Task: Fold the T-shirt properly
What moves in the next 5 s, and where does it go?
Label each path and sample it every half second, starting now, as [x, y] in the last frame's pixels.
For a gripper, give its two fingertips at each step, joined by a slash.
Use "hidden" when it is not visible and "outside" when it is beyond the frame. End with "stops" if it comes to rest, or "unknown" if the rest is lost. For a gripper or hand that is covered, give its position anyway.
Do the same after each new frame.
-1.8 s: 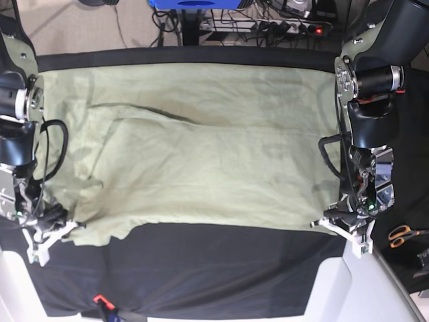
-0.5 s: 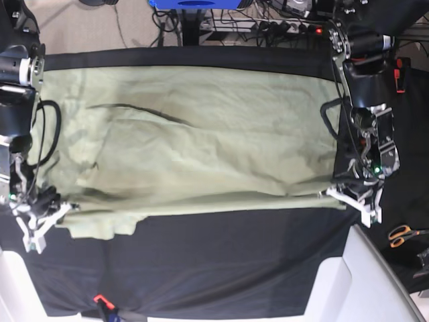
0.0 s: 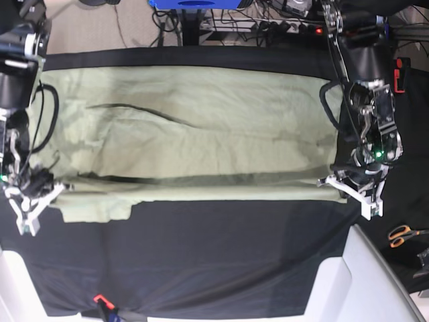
light green T-shirt: [184, 136] [184, 126] [184, 123] [184, 120] [184, 119] stops
robot's left gripper: [344, 195]/[343, 195] [343, 172]/[343, 173] [345, 158]/[345, 158] [348, 148]/[347, 148] [337, 138]/[336, 138] [335, 132]/[335, 132] [337, 130]/[337, 130] [342, 134]/[341, 134] [344, 139]/[343, 139] [334, 137]/[333, 137] [334, 137]/[334, 137]
robot's right gripper: [53, 203]/[52, 203] [52, 170]/[52, 170] [59, 149]/[59, 149] [59, 138]/[58, 138] [60, 129]/[60, 129] [67, 122]/[66, 122] [67, 120]/[66, 120] [66, 120]/[65, 120] [56, 121]/[56, 121] [57, 116]/[57, 116] [51, 115]/[50, 115]

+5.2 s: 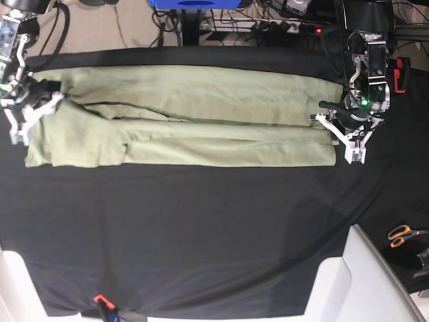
light green T-shirt: [183, 117] [183, 117] [183, 117] [181, 117] [180, 117] [179, 117] [179, 117] [187, 119] [214, 121] [200, 119] [187, 118]
robot's left gripper: [334, 137]/[333, 137] [333, 137]/[333, 137] [334, 137]/[334, 137] [334, 137]/[333, 137] [334, 136]/[333, 136] [370, 145]/[339, 152] [345, 128]/[322, 134] [323, 126]/[318, 128] [364, 137]/[363, 138] [346, 130]/[344, 130] [276, 131]/[273, 130]
robot's right gripper: [56, 110]/[40, 109] [50, 156]/[47, 156] [43, 157]/[43, 157] [11, 156]/[11, 155] outside [15, 140]/[15, 140] [17, 122]/[16, 122] [15, 126]/[15, 126] [16, 118]/[16, 118] stops

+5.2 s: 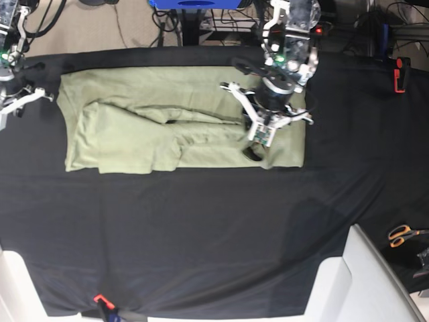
robot's left gripper: [251, 133]/[249, 132] [224, 128]/[221, 127] [225, 127]/[223, 126] [180, 135]/[155, 118] [264, 129]/[264, 129] [365, 110]/[365, 110] [368, 104]/[368, 104] [368, 102]/[368, 102] [367, 93]/[367, 93] [367, 94]/[367, 94] [368, 98]/[368, 98]
robot's right gripper: [18, 118]/[18, 118] [17, 118]/[17, 118] [17, 118]/[17, 118] [17, 119]/[17, 118] [18, 125]/[17, 125] [47, 152]/[33, 141] [55, 130]/[44, 117] [87, 123]/[74, 114] [94, 133]/[83, 124] [95, 134]/[84, 126] [101, 132]/[91, 124]

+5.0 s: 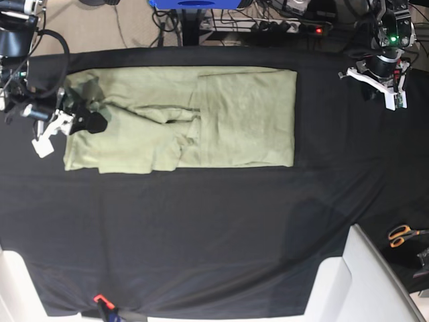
light green T-shirt: [177, 118] [157, 117] [154, 117] [177, 117] [192, 117] [197, 117] [198, 117] [201, 117] [203, 116] [203, 114] [205, 113]
robot's left gripper: [368, 98]/[368, 98] [368, 97]/[368, 97] [368, 98]/[368, 98] [368, 98]/[368, 98] [368, 98]/[368, 98] [368, 95]/[368, 95] [368, 95]/[368, 95] [368, 97]/[368, 97] [368, 98]/[368, 98] [370, 98]/[370, 98] [380, 97]/[380, 97]
robot's right gripper: [101, 132]/[91, 124] [92, 123]/[91, 122] [61, 127]/[60, 126] [129, 125]/[126, 125] [181, 129]/[179, 129] [203, 121]/[200, 121] [211, 127]/[208, 128] [218, 126]/[216, 126] [242, 120]/[219, 126] [271, 112]/[250, 120] [274, 128]/[252, 143]

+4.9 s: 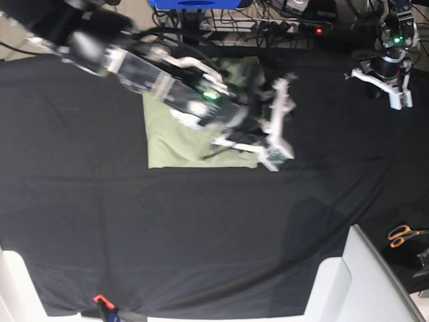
light green T-shirt: [205, 113] [205, 113] [205, 113] [205, 113] [205, 113] [205, 113] [205, 112] [218, 115] [229, 120] [226, 130] [199, 125]
robot's left gripper: [373, 97]/[373, 97] [374, 100]/[374, 100] [327, 110]/[327, 110] [336, 92]/[336, 92] [328, 106]/[328, 106] [268, 114]/[234, 107] [243, 121]/[221, 119] [236, 117]/[233, 116] [242, 121]/[241, 117] [237, 154]/[238, 151] [180, 147]/[180, 143]
robot's right gripper: [292, 119]/[272, 135] [209, 143]/[209, 143] [228, 149]/[228, 149] [217, 165]/[217, 165] [137, 161]/[137, 161] [109, 122]/[109, 122] [110, 118]/[109, 118] [110, 113]/[110, 113] [110, 113]/[110, 113] [111, 114]/[110, 114] [106, 121]/[106, 121]

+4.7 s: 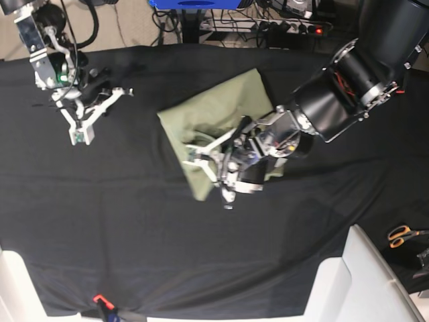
light green T-shirt: [224, 135] [183, 119] [183, 118] [181, 118] [181, 117] [182, 122] [183, 127] stops
robot's left gripper: [227, 157]/[227, 154] [181, 148]/[182, 144] [181, 144]/[182, 140] [176, 143]/[177, 139] [176, 144]/[177, 140] [180, 153]/[182, 144] [178, 188]/[186, 158] [178, 192]/[185, 161] [187, 192]/[189, 162] stops
robot's right gripper: [107, 117]/[106, 117] [99, 125]/[98, 125] [90, 126]/[90, 126] [90, 126]/[89, 126] [89, 126]/[89, 126] [89, 126]/[89, 126] [90, 126]/[90, 126] [90, 125]/[90, 125] [100, 122]/[99, 122] [158, 122]/[157, 122] [177, 146]/[176, 146]

